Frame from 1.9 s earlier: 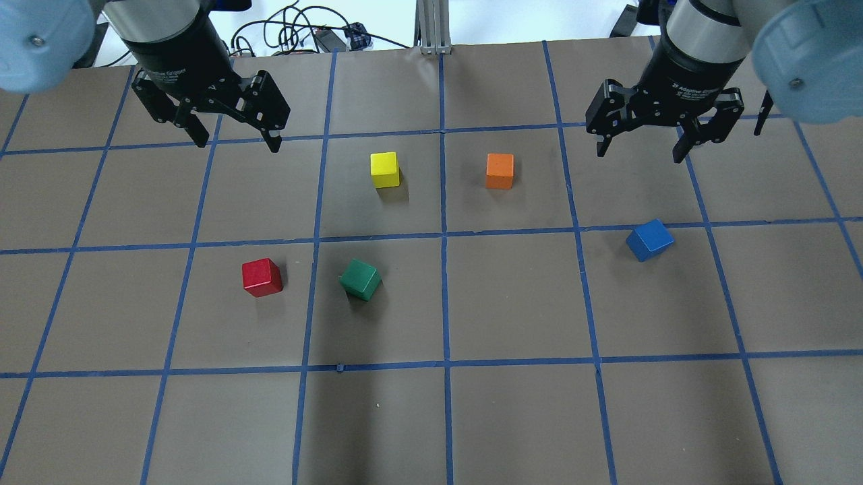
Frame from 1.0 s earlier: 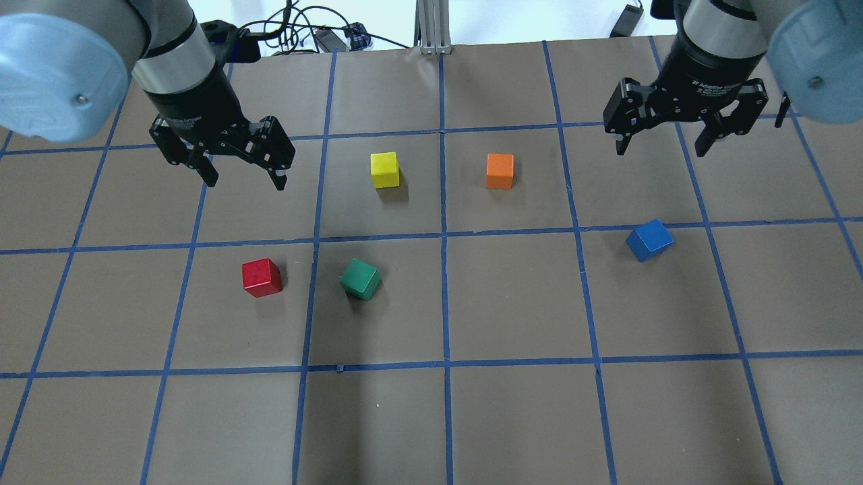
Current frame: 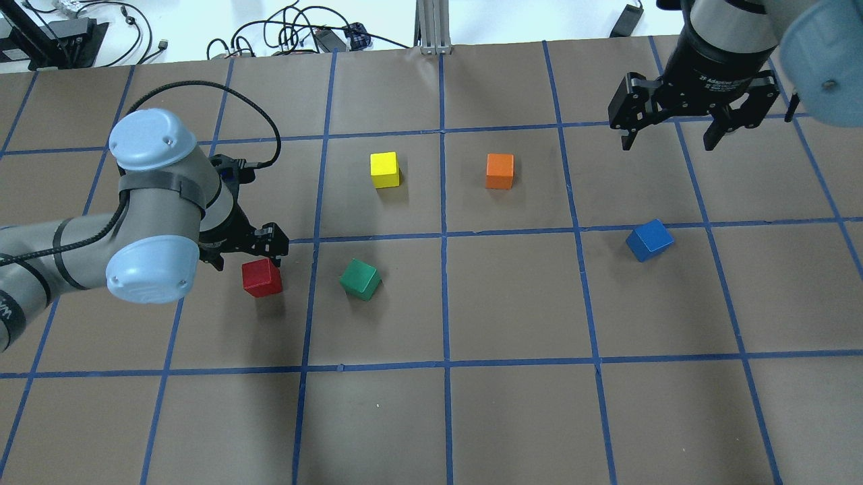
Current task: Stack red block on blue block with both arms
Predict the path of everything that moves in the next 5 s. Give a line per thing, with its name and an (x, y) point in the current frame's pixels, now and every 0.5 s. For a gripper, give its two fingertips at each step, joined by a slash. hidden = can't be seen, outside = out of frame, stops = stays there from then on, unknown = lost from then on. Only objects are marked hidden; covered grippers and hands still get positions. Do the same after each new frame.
red block: (262, 278) (262, 278) (261, 273) (255, 257) (324, 221) (396, 220) (438, 224) stops
robot's left gripper: (225, 265)/(277, 261) (231, 285)/(279, 278) (240, 272)/(277, 267) (242, 251)/(271, 248) (304, 213)/(333, 213) (398, 207)/(427, 208) (425, 217)/(452, 217) (417, 205)/(461, 204) (348, 170)/(399, 167) (248, 161)/(307, 163) (217, 157)/(283, 160)
robot's right gripper: (630, 143)/(706, 144) (631, 143)/(707, 143) (630, 145)/(706, 145) (632, 142)/(707, 142) (634, 141)/(710, 141) (637, 139)/(713, 140) (638, 139)/(715, 140) (638, 142)/(714, 143) (622, 155)/(694, 157) (566, 146)/(628, 149) (492, 158)/(546, 161)

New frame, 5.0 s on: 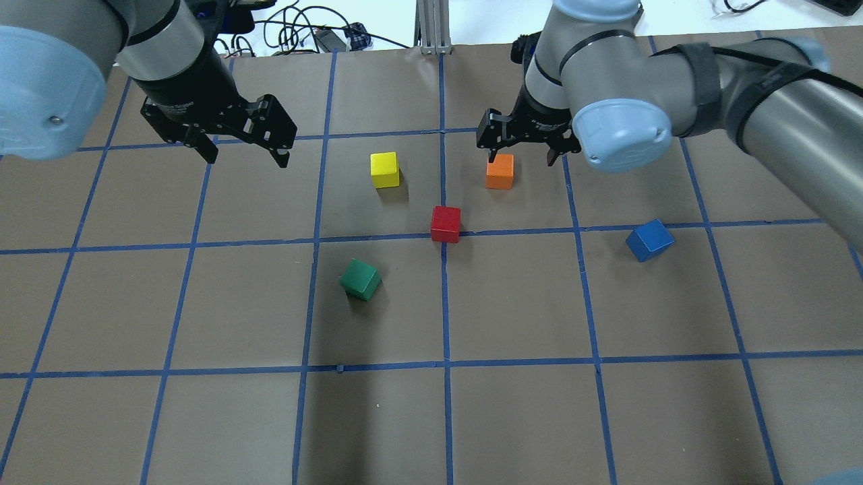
red block: (445, 224) (445, 224) (445, 224) (446, 222) (448, 220) (482, 201) (564, 192) (654, 199) (675, 207) (668, 212) (661, 217)
robot's left gripper: (218, 158)/(284, 161) (206, 145)/(275, 147) (196, 147)/(268, 148) (191, 150)/(264, 151) (198, 130)/(269, 131) (191, 127)/(263, 129) (196, 124)/(267, 127) (202, 124)/(272, 126) (202, 124)/(273, 127) (204, 126)/(274, 128) (203, 133)/(273, 136)
robot's right gripper: (495, 156)/(549, 160) (448, 186)/(497, 189) (432, 204)/(480, 206) (425, 211)/(471, 213) (435, 212)/(462, 213) (454, 192)/(482, 193) (544, 175)/(575, 175) (649, 195)/(680, 190) (659, 202)/(688, 195) (652, 209)/(679, 201) (646, 208)/(673, 199)

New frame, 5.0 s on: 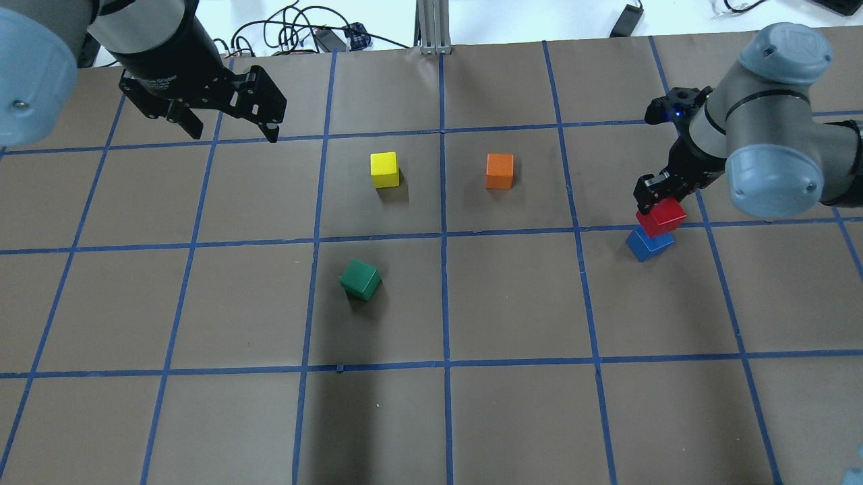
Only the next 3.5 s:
robot's right gripper: (646, 208)/(673, 199) (645, 207)/(672, 199) (646, 207)/(673, 199) (646, 209)/(673, 201) (640, 210)/(682, 197) (645, 203)/(693, 190) (669, 179)/(728, 170) (642, 152)/(713, 146)

